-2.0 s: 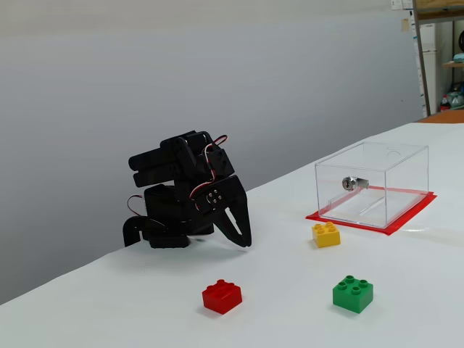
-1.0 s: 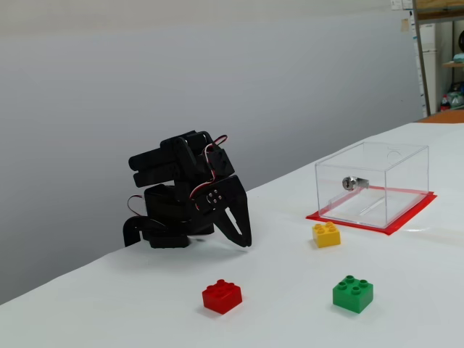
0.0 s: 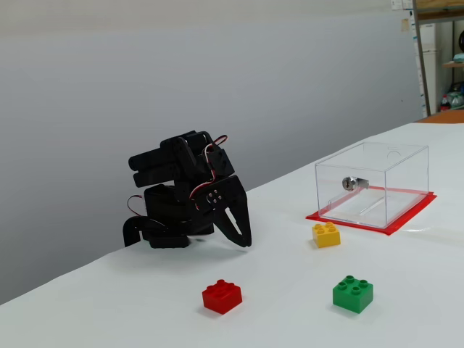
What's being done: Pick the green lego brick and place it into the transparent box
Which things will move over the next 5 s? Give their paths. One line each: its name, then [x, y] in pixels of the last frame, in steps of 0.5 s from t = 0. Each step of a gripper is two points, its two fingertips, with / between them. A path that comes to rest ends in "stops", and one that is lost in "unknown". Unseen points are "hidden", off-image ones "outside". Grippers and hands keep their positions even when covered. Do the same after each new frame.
gripper: [248, 246]/[248, 246] [251, 230]/[251, 230] [269, 220]/[269, 220] [309, 218]/[309, 218] [344, 226]/[344, 226] [335, 250]/[321, 259] [339, 245]/[308, 268] [355, 256]/[329, 281] [357, 279]/[331, 307] [358, 289]/[332, 319] [359, 289]/[327, 319]

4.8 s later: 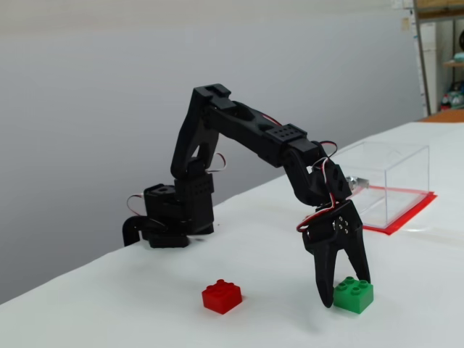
green lego brick: [353, 295] [360, 291] [368, 276] [370, 192] [356, 131] [357, 113] [363, 118] [365, 129] [369, 134] [370, 173] [369, 198]
gripper: [358, 289]/[328, 319] [361, 295]/[347, 308] [363, 291]/[352, 302] [378, 211]/[365, 219] [358, 157]/[344, 163] [364, 132]/[359, 138] [360, 124]/[363, 128] [349, 140]/[356, 144] [356, 140]/[365, 145] [355, 141]/[370, 148] [355, 141]/[365, 146]

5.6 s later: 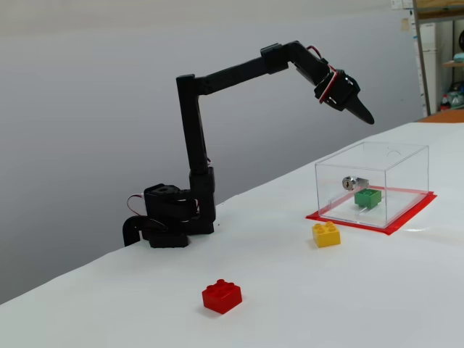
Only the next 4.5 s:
gripper: [364, 129]/[364, 129] [363, 84]/[363, 84] [313, 140]/[312, 140] [284, 185]/[283, 185] [284, 222]/[284, 222] [282, 229]/[281, 229] [257, 244]/[257, 244] stops

